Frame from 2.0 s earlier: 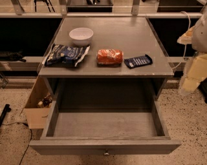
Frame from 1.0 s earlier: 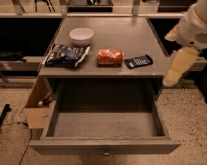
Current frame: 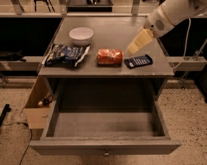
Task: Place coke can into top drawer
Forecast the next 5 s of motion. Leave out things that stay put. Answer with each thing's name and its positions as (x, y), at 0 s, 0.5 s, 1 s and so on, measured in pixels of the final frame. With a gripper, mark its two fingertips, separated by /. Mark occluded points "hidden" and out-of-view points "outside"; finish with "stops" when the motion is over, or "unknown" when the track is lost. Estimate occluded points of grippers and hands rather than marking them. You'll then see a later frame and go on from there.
red coke can: (110, 57) (110, 57) (110, 57) (110, 57) (110, 57) (110, 57) (109, 56) (109, 56) (109, 56) (114, 55) (127, 53)
robot gripper with yellow fingers: (128, 54)/(138, 32) (116, 55)/(127, 36) (107, 58)/(117, 39) (105, 59)/(114, 41) (102, 60)/(111, 43) (101, 60)/(108, 45) (102, 57)/(106, 48) (102, 57)/(106, 48) (102, 57)/(105, 48) (106, 56)/(110, 47) (119, 53)/(123, 44)

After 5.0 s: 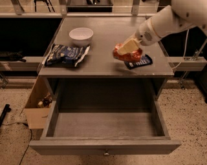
red coke can: (127, 53) (142, 60) (146, 79) (146, 93) (141, 100) (133, 108) (124, 113) (115, 112) (111, 112) (109, 114) (108, 115)
robot gripper with yellow fingers: (119, 53)/(123, 44) (134, 58)/(138, 49) (137, 77)/(142, 67) (136, 90)/(142, 81) (132, 97)/(137, 87) (124, 105)/(130, 96) (115, 110)/(121, 101) (108, 109)/(113, 101) (104, 110)/(109, 102) (102, 112)/(107, 104) (102, 112)/(107, 105)

